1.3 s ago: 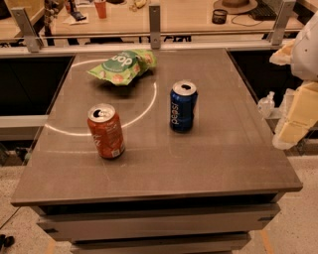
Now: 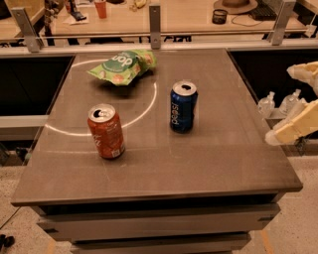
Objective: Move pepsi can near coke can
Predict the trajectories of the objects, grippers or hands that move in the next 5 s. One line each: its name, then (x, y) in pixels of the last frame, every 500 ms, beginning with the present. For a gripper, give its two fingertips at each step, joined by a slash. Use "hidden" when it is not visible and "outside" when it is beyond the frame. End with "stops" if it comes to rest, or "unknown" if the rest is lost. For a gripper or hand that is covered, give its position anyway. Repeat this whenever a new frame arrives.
blue pepsi can: (183, 107) (183, 107) (183, 107) (183, 107) (183, 107) (183, 107) (183, 107) (183, 107) (180, 110) (172, 111) (155, 111)
robot gripper: (290, 71)/(268, 138) (264, 72)/(243, 136) (239, 72)/(218, 134) (230, 74)/(210, 135) (221, 75)/(202, 135) (209, 76)/(193, 134) (199, 78)/(185, 134) (191, 88)/(177, 124) (186, 93)/(174, 120) (178, 94)/(168, 120) (162, 90)/(152, 121)

